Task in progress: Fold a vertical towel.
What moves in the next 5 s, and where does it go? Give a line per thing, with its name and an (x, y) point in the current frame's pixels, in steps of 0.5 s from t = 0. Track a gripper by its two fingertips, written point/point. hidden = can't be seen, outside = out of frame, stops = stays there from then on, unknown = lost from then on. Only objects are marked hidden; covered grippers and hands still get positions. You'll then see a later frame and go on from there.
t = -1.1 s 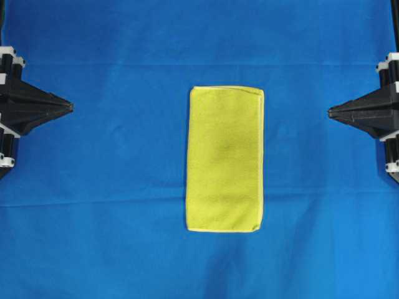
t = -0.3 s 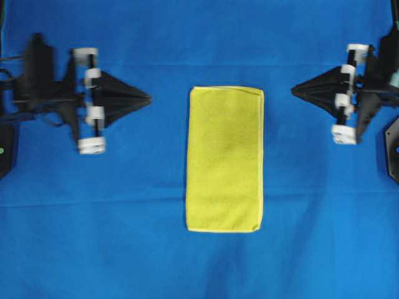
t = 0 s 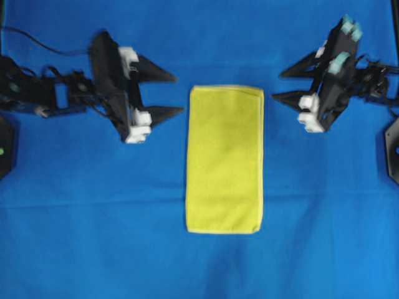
yellow towel: (225, 159) (225, 159) (225, 158) (226, 153) (225, 141) (225, 129) (228, 123) (228, 151) (226, 156) stops
robot's left gripper: (175, 77)/(182, 112) (190, 79)/(199, 109) (193, 85)/(199, 102) (196, 92)/(198, 97) (194, 73)/(196, 78) (195, 65)/(197, 71) (193, 67)/(195, 73) (192, 119)/(193, 125) (190, 160)/(189, 166) (196, 166)/(196, 173) (196, 175)/(191, 201)
robot's right gripper: (272, 103)/(284, 70) (255, 106)/(267, 77) (254, 104)/(264, 81) (256, 98)/(260, 87) (257, 81)/(262, 70) (257, 72)/(263, 60) (262, 70)/(267, 57) (268, 124)/(271, 110) (266, 161)/(267, 148) (265, 164)/(266, 150) (269, 195)/(268, 163)

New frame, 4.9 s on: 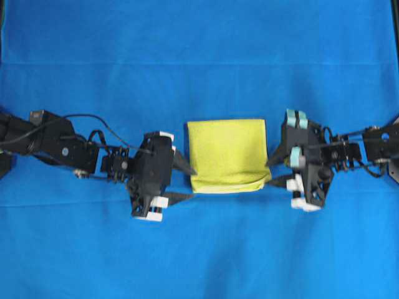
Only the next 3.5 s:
robot's left gripper: (196, 171)/(192, 197) (184, 180)/(177, 210) (142, 161)/(133, 196) (73, 132)/(63, 168) (47, 119)/(40, 152) stops
robot's right gripper: (268, 190)/(268, 158) (269, 208)/(264, 172) (299, 191)/(289, 149) (359, 156)/(351, 110) (363, 136)/(362, 97) stops

